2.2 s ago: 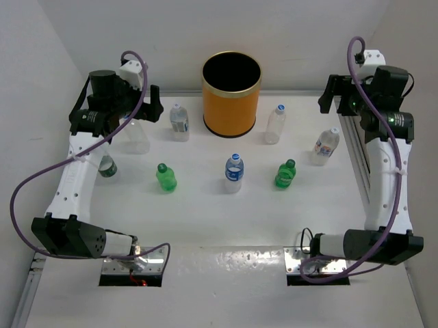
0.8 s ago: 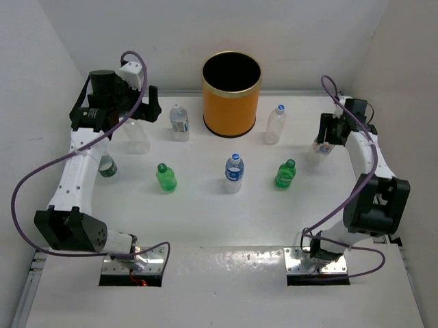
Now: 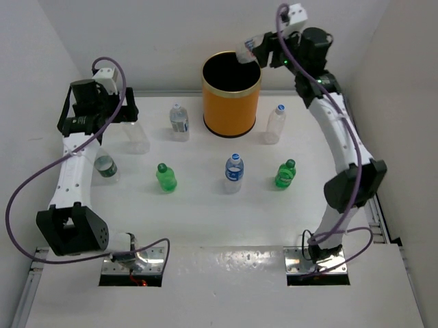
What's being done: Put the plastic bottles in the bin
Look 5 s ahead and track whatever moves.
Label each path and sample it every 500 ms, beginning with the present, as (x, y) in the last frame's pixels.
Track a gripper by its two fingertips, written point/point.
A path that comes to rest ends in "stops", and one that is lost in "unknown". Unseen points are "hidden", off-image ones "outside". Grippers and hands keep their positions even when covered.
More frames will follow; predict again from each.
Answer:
clear bottle with blue and orange label: (252, 49) (233, 83) hidden hidden hidden hidden hidden hidden hidden hidden hidden
clear unlabelled bottle with blue cap: (136, 135) (136, 135) (136, 135) (136, 135) (135, 121) (153, 69) (199, 62) (227, 87) hidden hidden hidden
clear unlabelled bottle with blue cap: (275, 125) (275, 125) (275, 125) (275, 125) (275, 125) (275, 125) (275, 125) (275, 125) (275, 125) (275, 122) (265, 97)
robot's left gripper: (112, 109)/(138, 110) (111, 130)/(136, 131) (115, 131)/(138, 131) (120, 125)/(140, 125) (128, 116)/(138, 117) (125, 43)/(137, 48) (203, 37)/(212, 42) (201, 47)/(221, 57) (110, 62)/(142, 71) (74, 123)/(106, 120) (74, 144)/(104, 139)
robot's right gripper: (255, 49)/(271, 43) (229, 72)/(252, 60) (232, 71)/(255, 59) (248, 79)/(272, 67) (270, 93)/(296, 84) (287, 112)/(313, 107) (284, 118)/(309, 114) (282, 119)/(306, 115) (270, 117)/(292, 111) (270, 113)/(282, 110) (275, 69)/(290, 64)

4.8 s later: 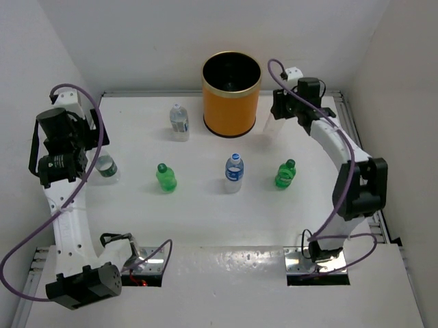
clear unlabelled bottle with blue cap: (276, 119) (251, 67) (236, 74) (235, 85) (235, 85) (235, 85) (235, 85) (235, 85) (237, 85) (239, 85) hidden
clear bottle with dark green label: (105, 164) (105, 164) (105, 164) (105, 164) (105, 163) (104, 140) (98, 68) (188, 29) (224, 61) (229, 85) hidden
robot's left gripper: (70, 137)/(101, 131) (81, 153)/(110, 148) (86, 164)/(113, 158) (92, 171)/(118, 166) (92, 162)/(118, 162) (98, 151)/(114, 151) (87, 74)/(103, 76) (185, 15)/(198, 22) (219, 44)/(237, 56) (133, 3)/(160, 8) (90, 66)/(115, 65)
robot's right gripper: (272, 109)/(284, 106) (264, 44)/(279, 38) (234, 68)/(253, 60) (237, 73)/(259, 64) (244, 70)/(267, 62) (248, 71)/(269, 64) (266, 74)/(290, 67) (282, 97)/(307, 91) (275, 113)/(298, 105) (237, 107)/(257, 95) (184, 104)/(203, 91)

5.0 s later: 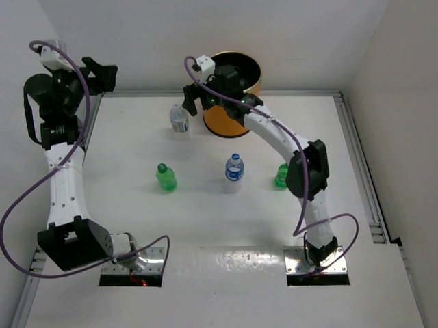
clear bottle with white cap and pale label: (179, 123) (179, 123) (180, 121) (173, 113) (235, 32) (240, 43) (243, 73) (248, 77) stops
water bottle with blue label: (234, 174) (234, 174) (234, 174) (234, 174) (234, 174) (234, 174) (234, 174) (234, 174) (234, 174) (233, 138) (233, 42)
robot's left gripper: (90, 66)/(115, 65) (90, 86)/(113, 83) (92, 100)/(114, 95) (94, 102)/(116, 97) (127, 100)/(149, 105) (148, 110)/(168, 120) (167, 120)/(185, 135) (216, 132)/(222, 154) (238, 144)/(240, 166) (242, 150)/(243, 157) (220, 14)/(227, 22)
robot's right gripper: (184, 104)/(203, 91) (176, 115)/(194, 105) (172, 114)/(186, 106) (169, 109)/(179, 102) (232, 18)/(248, 12) (244, 38)/(257, 35) (240, 70)/(260, 65) (272, 41)/(298, 39) (304, 83)/(329, 85) (306, 88)/(331, 90) (307, 102)/(333, 103)

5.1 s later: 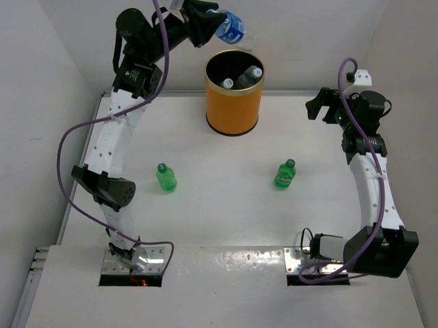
water bottle with blue label: (233, 30) (228, 68) (232, 74) (233, 75) stops
green bottle with label: (285, 174) (285, 174) (285, 174) (285, 174) (283, 168) (270, 72) (251, 47) (240, 58) (240, 62) stops
robot's left gripper: (218, 7)/(225, 14) (223, 55)/(230, 59) (218, 55)/(239, 67) (162, 25)/(188, 32) (133, 82)/(158, 86) (127, 99)/(151, 103) (131, 109)/(154, 113) (142, 130)/(160, 143) (148, 152)/(162, 171) (155, 162)/(165, 180) (162, 158)/(170, 170)
robot's right gripper: (308, 103)/(333, 104) (310, 124)/(335, 122) (295, 157)/(317, 150) (281, 169)/(300, 161) (283, 161)/(289, 159) (283, 56)/(290, 53) (258, 34)/(265, 33) (238, 49)/(259, 43) (255, 50)/(280, 43) (266, 82)/(290, 75) (264, 95)/(287, 88)

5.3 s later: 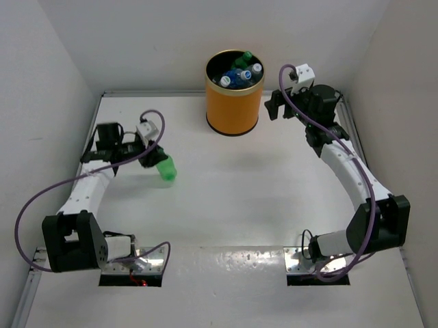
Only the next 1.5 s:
bright green bottle: (165, 166) (188, 40) (218, 66) (220, 72)
robot's left gripper: (165, 149)/(169, 156) (179, 20)/(186, 28) (222, 47)/(229, 54) (216, 44)/(236, 61)
robot's right gripper: (266, 102)/(288, 94) (273, 116)/(295, 108) (273, 118)/(294, 112) (277, 117)/(300, 110)

